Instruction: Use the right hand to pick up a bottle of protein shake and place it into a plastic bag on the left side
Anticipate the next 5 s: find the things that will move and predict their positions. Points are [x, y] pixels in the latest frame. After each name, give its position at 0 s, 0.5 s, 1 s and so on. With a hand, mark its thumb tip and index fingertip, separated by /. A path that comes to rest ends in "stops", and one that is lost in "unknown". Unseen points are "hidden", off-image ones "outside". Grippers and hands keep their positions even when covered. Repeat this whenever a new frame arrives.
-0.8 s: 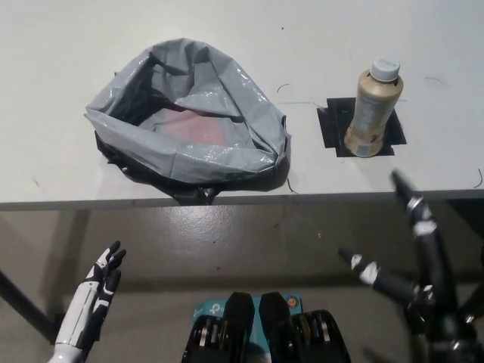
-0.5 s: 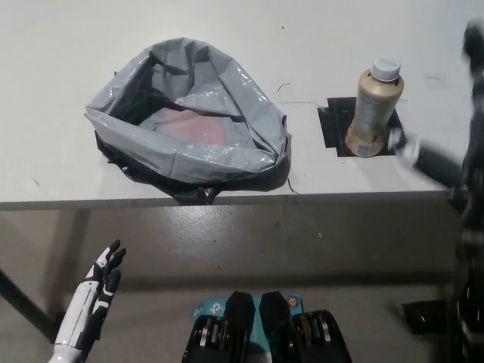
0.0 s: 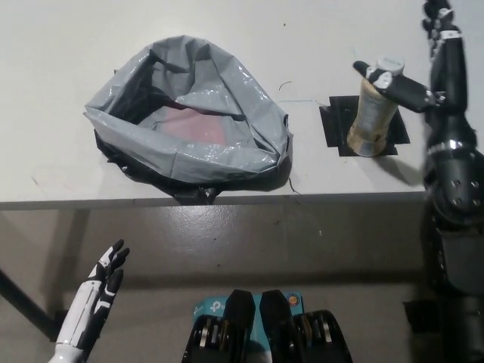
tan protein shake bottle with white cap: [374, 110] [377, 107] [375, 108] [375, 108] [372, 106] [396, 95] [378, 49] [242, 32] [176, 65] [187, 105] [187, 123]
left robot hand: [120, 270]/[122, 240] [122, 269]/[123, 240] [119, 271]/[123, 240] [116, 271]/[123, 240] [115, 271]/[123, 240] [113, 267]/[123, 236] [113, 264]/[124, 233] [114, 263]/[125, 232] [115, 256]/[126, 226] [118, 247]/[129, 216] [122, 243]/[134, 211]
right robot hand: [355, 64]/[441, 2] [339, 76]/[402, 12] [348, 83]/[408, 28] [350, 82]/[409, 29] [342, 121]/[395, 81] [366, 111]/[413, 97] [352, 53]/[402, 45] [230, 55]/[265, 15] [179, 101]/[192, 47] [191, 138]/[192, 83] [180, 135]/[174, 60]

